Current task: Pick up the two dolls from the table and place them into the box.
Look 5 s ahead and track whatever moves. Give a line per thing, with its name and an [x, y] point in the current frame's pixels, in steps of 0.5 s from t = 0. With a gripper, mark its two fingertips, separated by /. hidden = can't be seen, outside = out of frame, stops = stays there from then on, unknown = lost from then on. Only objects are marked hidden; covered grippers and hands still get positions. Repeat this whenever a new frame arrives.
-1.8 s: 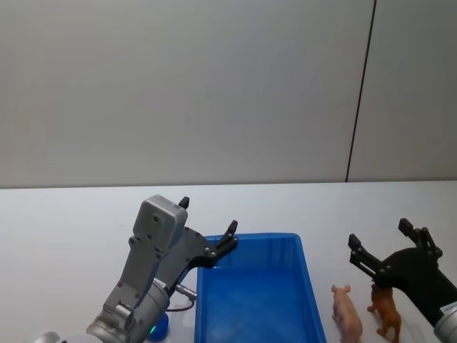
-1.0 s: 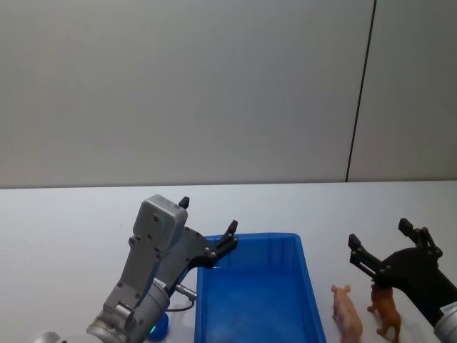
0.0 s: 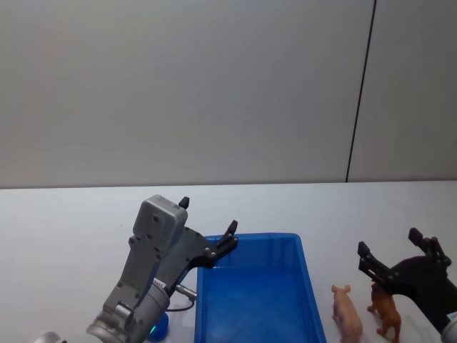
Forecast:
brown toy lion: [386, 308] [386, 308] [386, 308] [386, 308] [386, 308] [386, 308] [383, 294] [377, 266] [348, 245] [318, 269] [287, 293]
robot's right gripper: [361, 247]/[409, 233] [377, 262]/[425, 250] [382, 282]/[430, 270] [379, 298]/[424, 287] [372, 308]/[416, 297] [373, 315]/[403, 307] [376, 313]/[389, 310] [370, 280]/[383, 276] [343, 260]/[356, 255] [301, 266]/[314, 259] [277, 272]/[292, 263]

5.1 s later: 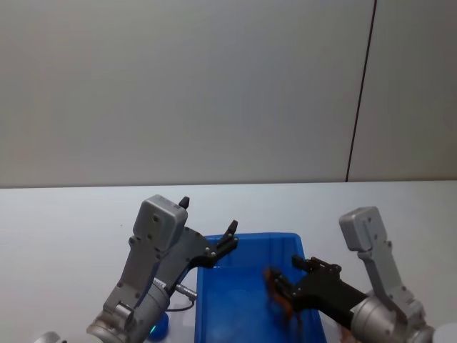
brown toy lion: [281, 298] [286, 305] [291, 311] stops
pink toy pig: [347, 315] [347, 315] [347, 315] [347, 315] [347, 315] [347, 315] [347, 315] [347, 313] [345, 304] [331, 275] [295, 254]
robot's right gripper: [272, 272]/[291, 261] [264, 269]/[299, 248] [289, 260]/[330, 240] [323, 271]/[368, 254] [334, 294]/[379, 279] [328, 319]/[372, 303] [326, 331]/[369, 315] [331, 325]/[362, 313] [337, 313]/[353, 307] [320, 281]/[337, 274] [286, 262]/[302, 254]

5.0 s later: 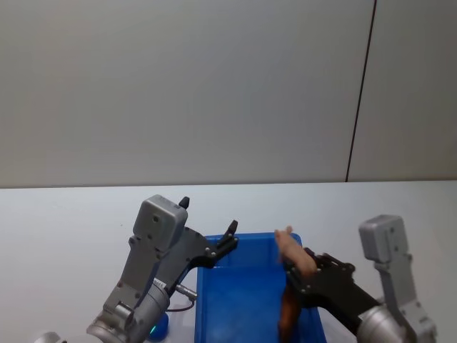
pink toy pig: [295, 254] [239, 314] stops
round blue toy: [154, 322] [154, 322] [154, 322] [154, 322] [154, 322] [154, 322] [154, 322] [154, 322] [153, 320] [152, 314] [159, 288]
robot's left gripper: [186, 201]/[231, 224] [186, 201]/[231, 224] [186, 201]/[231, 224] [185, 201]/[231, 224] [177, 208]/[223, 229] [150, 233]/[194, 252] [129, 261]/[173, 278] [124, 280]/[166, 297] [136, 297]/[161, 307] [144, 302]/[156, 307] [149, 273]/[158, 277]
robot's right gripper: [286, 262]/[302, 254] [258, 260]/[288, 245] [274, 253]/[316, 236] [310, 244]/[354, 231] [324, 241]/[370, 229] [329, 241]/[374, 229] stops

